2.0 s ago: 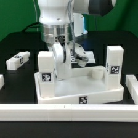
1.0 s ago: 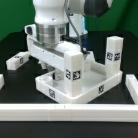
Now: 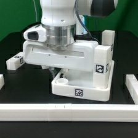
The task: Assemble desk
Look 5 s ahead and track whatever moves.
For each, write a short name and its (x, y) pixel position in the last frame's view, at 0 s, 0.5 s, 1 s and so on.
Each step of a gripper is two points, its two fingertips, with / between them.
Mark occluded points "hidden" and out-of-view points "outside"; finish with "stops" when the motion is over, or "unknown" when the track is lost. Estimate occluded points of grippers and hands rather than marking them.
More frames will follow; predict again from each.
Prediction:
white desk top with two legs: (85, 77) (84, 73) (88, 73) (88, 72) (85, 72) (79, 72) (79, 73) (80, 77) (83, 81) (82, 86) (92, 87)
gripper: (58, 80)/(60, 80) (57, 80)/(59, 80) (64, 82)/(66, 82) (66, 82)/(68, 82) (76, 83)/(77, 83) (79, 85)/(80, 84) (84, 86)/(84, 84) (95, 91)/(94, 89) (97, 92)/(96, 91) (96, 100)/(96, 99) (104, 102)/(104, 101)

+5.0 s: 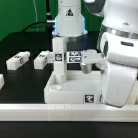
white desk top with two legs: (92, 87) (92, 90) stops
gripper: (104, 102)/(104, 101) (105, 101)/(105, 95) (98, 90)/(98, 75) (94, 90)/(94, 75) (71, 86)/(84, 74) (66, 82)/(86, 76) (53, 77)/(78, 73) (29, 73)/(56, 69) (26, 73)/(53, 70) (6, 64)/(31, 63) outside/(20, 61)

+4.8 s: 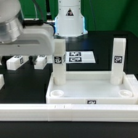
white desk leg: (42, 60) (42, 60) (42, 60) (42, 60) (42, 60) (42, 60) (42, 60) (43, 60) (43, 60) (42, 59) (37, 55)
gripper: (6, 64)/(30, 63) (2, 58)/(21, 60) (6, 58)/(23, 60) (16, 57)/(31, 59) (24, 53)/(39, 55) (26, 56)/(41, 59) (27, 58)/(42, 60) (32, 60)/(48, 62) (35, 61)/(44, 62) (36, 61)/(43, 62) (25, 54)/(32, 54)

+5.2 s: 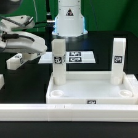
white desk leg: (34, 52) (31, 55) (28, 59) (23, 61) (24, 61) (49, 51) (70, 48) (85, 49) (100, 51) (115, 53) (122, 56)
gripper: (23, 52)/(31, 52) (21, 56)/(29, 56) (17, 51)/(26, 51) (14, 46)/(24, 46) (14, 44)/(25, 44) (44, 32)/(56, 31) (56, 29)/(69, 28) (93, 26)/(107, 25) (105, 28)/(119, 26) (112, 29)/(127, 27) (118, 36)/(133, 35)

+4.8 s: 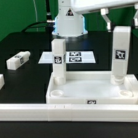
white desk leg: (121, 54) (123, 60) (131, 65) (131, 69) (130, 71) stops
gripper: (117, 31)/(131, 30) (118, 37)/(132, 35) (129, 43)/outside (128, 46)/outside (128, 51)/outside (126, 51)/outside (116, 52)/outside (114, 45)/outside (110, 48)/outside (116, 50)/outside (119, 53)/outside

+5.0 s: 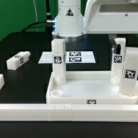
white desk leg: (130, 72) (130, 72) (128, 72) (127, 72) (128, 73) (129, 73) (129, 73) (129, 73) (129, 73) (128, 73) (127, 73)
gripper: (119, 53)/outside (125, 53)/outside (124, 51)/outside (123, 52)/(134, 56) (125, 52)/(133, 56) (120, 51)/outside (119, 53)/outside (117, 56)/outside (117, 57)/outside (125, 56)/outside (122, 56)/(136, 58)

